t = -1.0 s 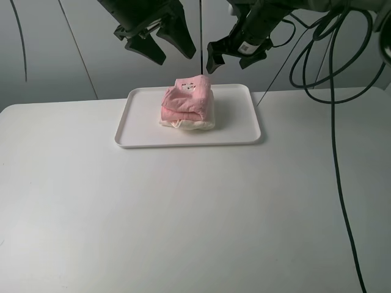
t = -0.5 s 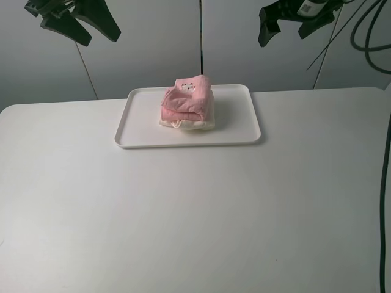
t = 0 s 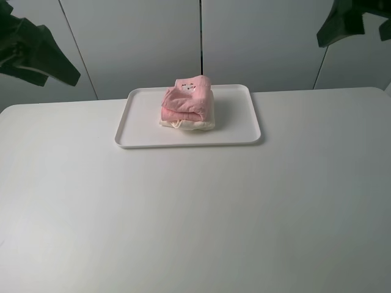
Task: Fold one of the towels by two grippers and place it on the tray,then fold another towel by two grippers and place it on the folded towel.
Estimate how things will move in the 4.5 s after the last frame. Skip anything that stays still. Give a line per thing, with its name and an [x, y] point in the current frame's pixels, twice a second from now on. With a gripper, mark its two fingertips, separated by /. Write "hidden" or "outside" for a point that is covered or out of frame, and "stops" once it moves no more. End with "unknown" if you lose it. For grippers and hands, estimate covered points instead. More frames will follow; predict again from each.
left gripper: [44, 86]/[75, 85] [0, 136]/[31, 132] outside outside outside outside outside outside outside outside

